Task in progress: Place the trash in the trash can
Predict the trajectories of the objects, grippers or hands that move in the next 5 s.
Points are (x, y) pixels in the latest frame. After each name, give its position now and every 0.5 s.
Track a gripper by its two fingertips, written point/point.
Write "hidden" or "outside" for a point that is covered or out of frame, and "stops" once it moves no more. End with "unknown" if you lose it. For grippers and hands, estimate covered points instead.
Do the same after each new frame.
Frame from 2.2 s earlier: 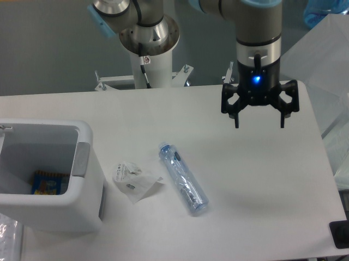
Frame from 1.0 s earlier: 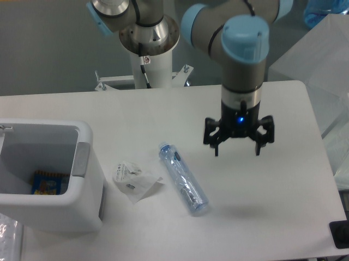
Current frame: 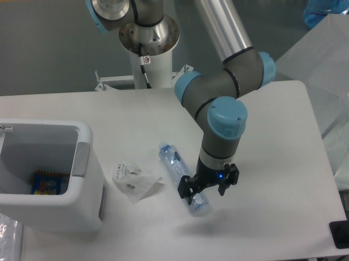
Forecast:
clear plastic bottle: (184, 179) (184, 179) (184, 179) (184, 179) (184, 179) (183, 178) (190, 183) (202, 192) (214, 201) (213, 201) (207, 199)
gripper: (220, 194)/(190, 202) (214, 198)/(186, 207) (212, 199)/(185, 209) (209, 200)/(182, 210) (210, 200)/(184, 211) (206, 201)/(187, 209) (205, 202)/(188, 209) (212, 210)/(194, 218) (236, 228)/(214, 237) (262, 231)/(236, 242) (243, 226)/(214, 234)

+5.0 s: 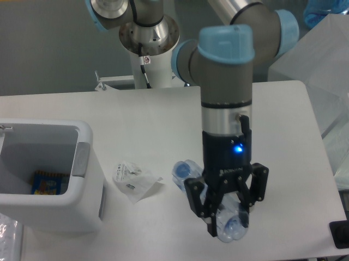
clear plastic bottle: (207, 199) (170, 177) (111, 163) (55, 156) (36, 161) (28, 166) (35, 173) (43, 179) (50, 183) stops
gripper: (243, 226)/(214, 234) (199, 201)/(163, 204) (123, 192)/(83, 190) (58, 184)/(17, 178) (33, 188)/outside (29, 197)/outside (31, 198)/outside (37, 204)/outside (133, 202)/(84, 205) (213, 188)/(175, 200) (201, 176)/(167, 175)

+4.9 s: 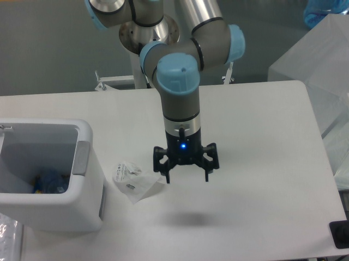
crumpled white plastic wrapper: (136, 182) (136, 182) (136, 182) (136, 182) (134, 174) (134, 171) (135, 168) (136, 165) (145, 165) (164, 172) (111, 154)
gripper: (206, 179)/(171, 180) (187, 169)/(157, 173) (178, 172)/(150, 182) (170, 177)/(145, 188) (158, 178)/(140, 186) (155, 179)/(141, 185) (147, 181)/(147, 181) (149, 181)/(149, 181) (163, 184)/(163, 184) (195, 188)/(195, 188) (136, 166)/(136, 166)

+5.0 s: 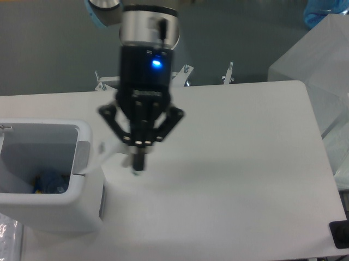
crumpled white plastic wrapper: (111, 154) (51, 152) (35, 163) (46, 170) (59, 168) (62, 167) stops
gripper: (136, 166)/(136, 166) (41, 165)/(41, 165) (22, 173)/(22, 173) (36, 178)/(6, 175) (156, 171)/(107, 171) (294, 142)/(247, 148) (328, 124)/(279, 133) (323, 122)/(275, 131) (320, 123)/(272, 132) (314, 122)/(267, 131) (313, 123)/(267, 131)

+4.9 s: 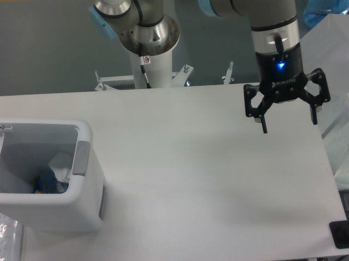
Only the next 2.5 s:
gripper: (313, 123)/(266, 131) (311, 124)/(264, 132) (310, 124)/(264, 132) (308, 126)/(262, 133) (306, 128)/(261, 135) (305, 129)/(260, 135)

